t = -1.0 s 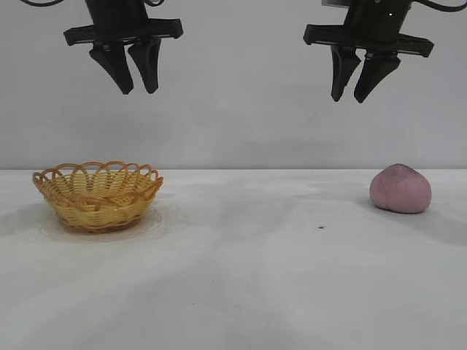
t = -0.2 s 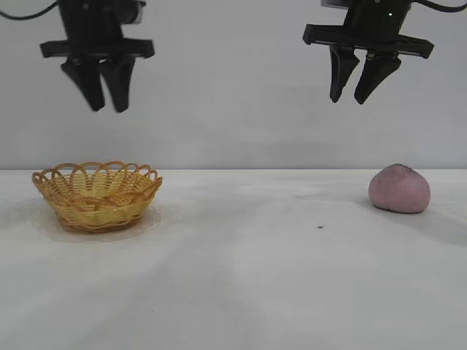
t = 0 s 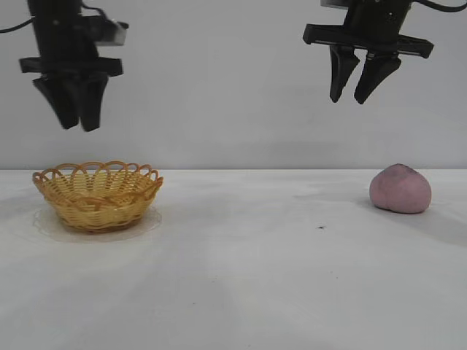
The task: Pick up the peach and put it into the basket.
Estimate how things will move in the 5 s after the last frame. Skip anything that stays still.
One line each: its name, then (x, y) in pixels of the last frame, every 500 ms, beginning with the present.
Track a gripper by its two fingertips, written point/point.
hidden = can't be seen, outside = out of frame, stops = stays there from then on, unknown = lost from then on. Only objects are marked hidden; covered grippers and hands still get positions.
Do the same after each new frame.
yellow wicker basket: (98, 198) (98, 198) (191, 131) (205, 165) (218, 198) (223, 209) stops
robot's left gripper: (80, 134)/(93, 136) (80, 185)/(92, 185) (142, 131)/(142, 131) (160, 198)/(160, 198) (151, 221)/(177, 201) (50, 151)/(83, 138) outside outside stops
robot's right gripper: (336, 106)/(352, 108) (335, 106)/(352, 108) (336, 107)/(352, 109) (336, 108)/(353, 109) (337, 109)/(354, 111) (338, 104)/(354, 105) (337, 105)/(354, 107) (337, 105)/(353, 106) (337, 107)/(354, 109) (354, 119)/(372, 120) (388, 192)/(392, 192)

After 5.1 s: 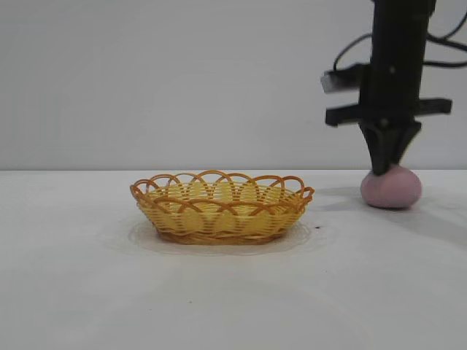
pink peach: (391, 187) (253, 116) (235, 163) (221, 197) stops
robot's right gripper: (381, 181)/(381, 181) (247, 100)/(247, 100) (218, 178)/(222, 178) (290, 107)/(315, 109) outside outside outside stops

